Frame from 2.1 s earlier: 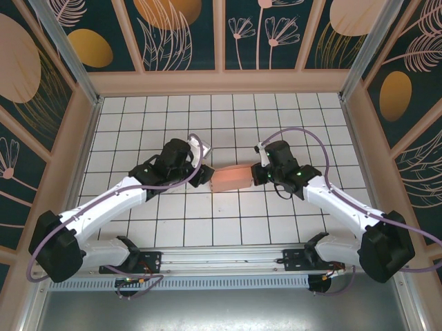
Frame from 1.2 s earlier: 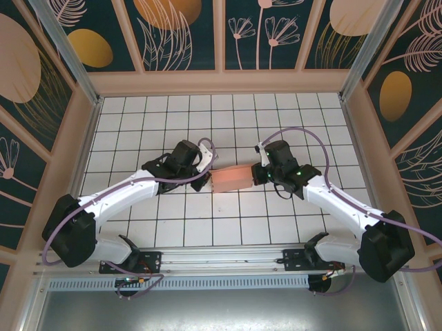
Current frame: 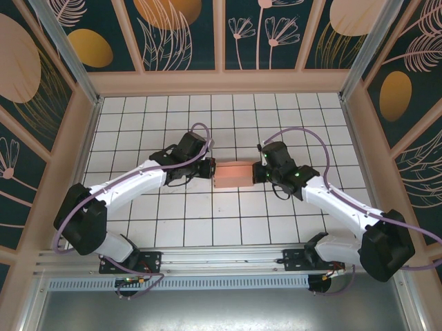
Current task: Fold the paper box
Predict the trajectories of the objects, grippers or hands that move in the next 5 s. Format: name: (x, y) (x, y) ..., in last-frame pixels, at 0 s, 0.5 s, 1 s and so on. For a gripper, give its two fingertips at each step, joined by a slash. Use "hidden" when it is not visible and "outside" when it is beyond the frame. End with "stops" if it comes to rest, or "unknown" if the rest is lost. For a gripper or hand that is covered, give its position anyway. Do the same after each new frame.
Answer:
robot's left gripper: (214, 169)/(214, 169) (214, 166)/(214, 166) (213, 167)/(213, 167) (214, 169)/(215, 169) (215, 169)/(216, 169) (215, 169)/(216, 170) (211, 170)/(218, 172) (206, 175)/(220, 178) (210, 175)/(226, 180) (214, 173)/(223, 172) (217, 177)/(222, 176)
robot's right gripper: (255, 168)/(255, 168) (255, 167)/(255, 167) (254, 173)/(254, 173) (245, 174)/(259, 172) (257, 152)/(269, 157) (253, 162)/(260, 166) stops

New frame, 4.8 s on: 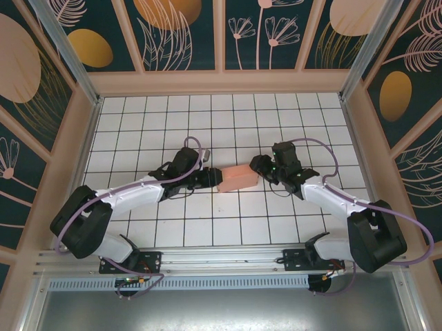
pink paper box: (237, 178) (239, 177) (240, 177) (237, 176) (234, 175) (233, 174) (233, 174) (233, 173) (227, 167) hidden hidden
robot's left gripper: (215, 178)/(222, 177) (217, 177)/(223, 176) (218, 177)/(224, 176) (217, 176)/(223, 175) (214, 177)/(225, 176) (211, 147)/(230, 159) (236, 147)/(242, 165) (239, 161)/(241, 176) (233, 162)/(235, 171) (215, 142)/(219, 151) (212, 136)/(218, 151)
robot's right gripper: (252, 164)/(259, 168) (252, 163)/(261, 169) (253, 166)/(262, 171) (250, 165)/(258, 168) (255, 165)/(256, 166) (252, 161)/(265, 167) (272, 161)/(285, 168) stops

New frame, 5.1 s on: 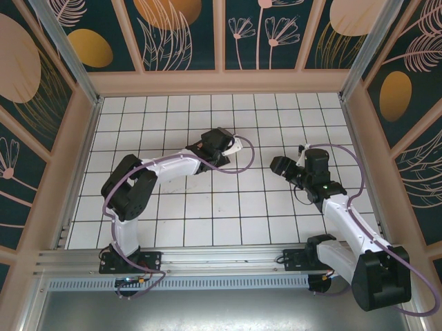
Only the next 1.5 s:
robot's left gripper: (214, 137)/(222, 155) (201, 130)/(218, 148) (137, 146)/(163, 150) (122, 152)/(147, 151)
robot's right gripper: (273, 163)/(285, 169) (273, 157)/(287, 163) (290, 146)/(314, 150) (306, 151)/(329, 158)

